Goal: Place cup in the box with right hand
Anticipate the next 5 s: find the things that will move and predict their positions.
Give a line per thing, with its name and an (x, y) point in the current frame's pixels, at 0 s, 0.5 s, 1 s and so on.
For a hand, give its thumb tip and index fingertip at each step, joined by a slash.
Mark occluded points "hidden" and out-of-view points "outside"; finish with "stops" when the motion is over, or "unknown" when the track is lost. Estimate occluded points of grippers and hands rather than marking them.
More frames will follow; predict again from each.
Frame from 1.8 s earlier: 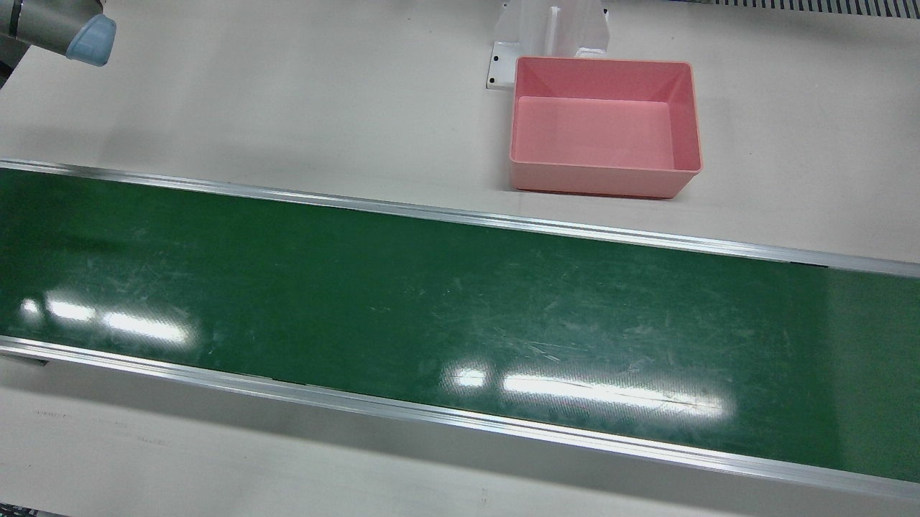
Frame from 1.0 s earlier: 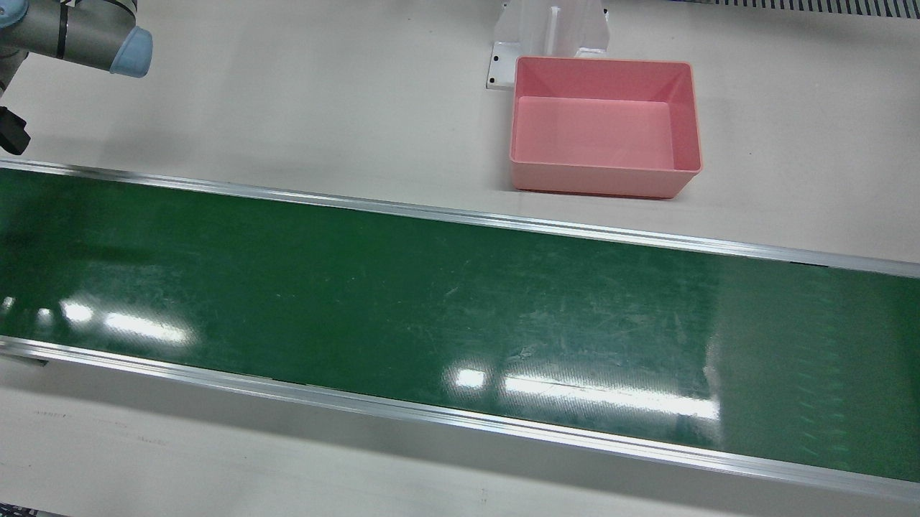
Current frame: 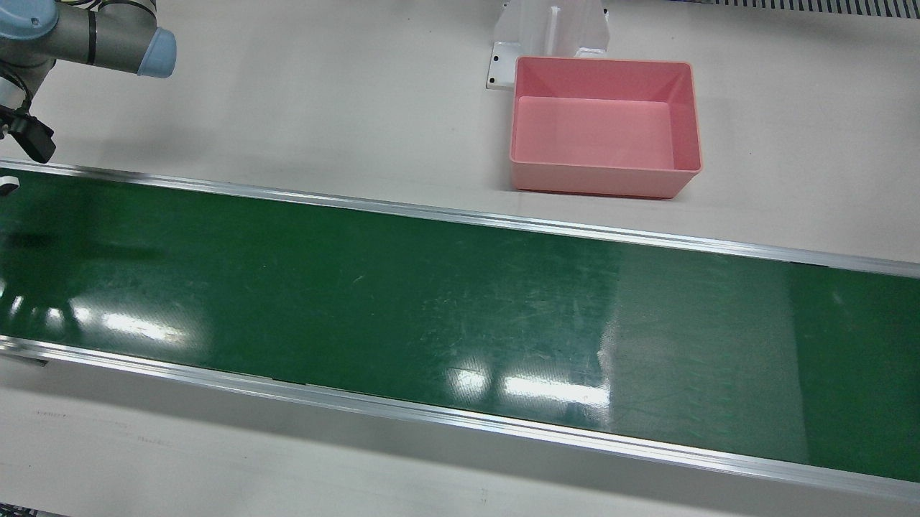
light blue plastic cup: hidden (919, 365) (889, 360) (848, 353) (785, 344) (717, 335) (657, 327) (601, 319) (541, 311) (481, 302) (421, 294)
white five-fingered robot hand: (17, 182)/(0, 276) (29, 184)/(0, 279) (33, 183)/(0, 280) (34, 181)/(0, 280) (39, 180)/(0, 281) (44, 179)/(0, 282) (47, 178)/(0, 283) (49, 178)/(0, 284) (53, 180)/(0, 286) (57, 181)/(0, 287) (61, 183)/(0, 289)

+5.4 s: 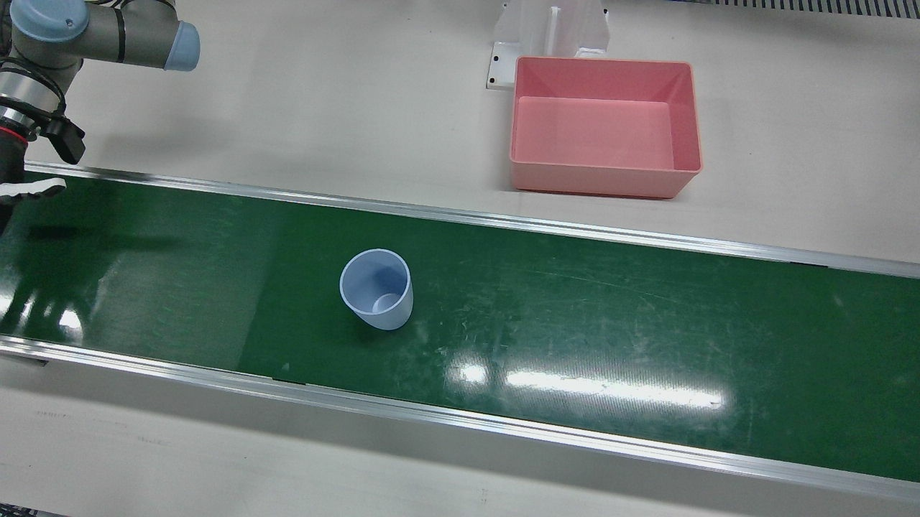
light blue plastic cup: (377, 289) (336, 283) (290, 277) (241, 271) (194, 264) (148, 258) (104, 254) (60, 250) (37, 233) (24, 210) (42, 172)
white five-fingered robot hand: (63, 184)/(0, 290) (64, 184)/(0, 292) (65, 184)/(2, 293) (68, 186)/(6, 294) (70, 189)/(12, 297) (73, 193)/(17, 300) (76, 198)/(22, 302) (79, 202)/(26, 305) (75, 193)/(20, 287) (67, 176)/(9, 259) (83, 143)/(31, 216)

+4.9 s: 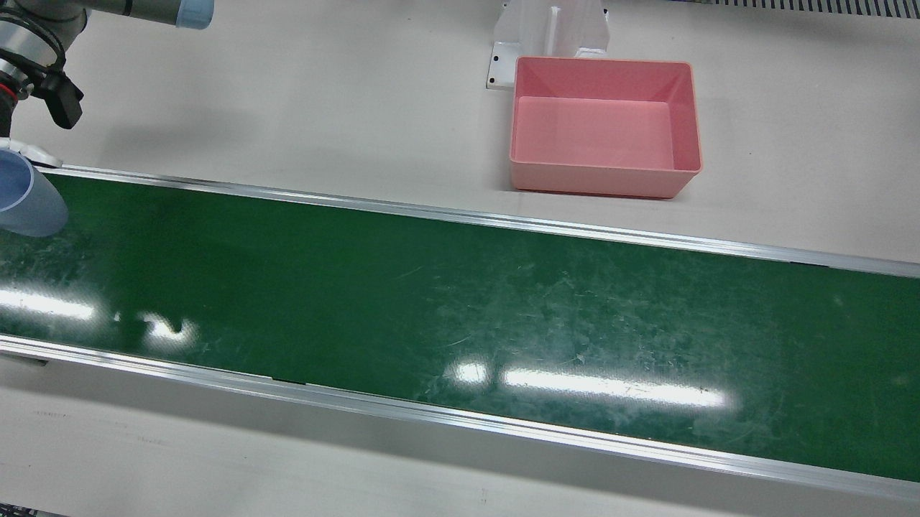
light blue plastic cup: (14, 192) (136, 104) (285, 37) (499, 20) (542, 59) (550, 111) (587, 144) (659, 147) stops
white five-fingered robot hand: (60, 164)/(0, 237) (160, 73)/(136, 146) (295, 7)/(298, 74) (519, 1)/(524, 46) (561, 9)/(568, 67) (565, 20)/(574, 97) (538, 19)/(547, 106) (460, 0)/(466, 86) (400, 0)/(397, 95) outside outside

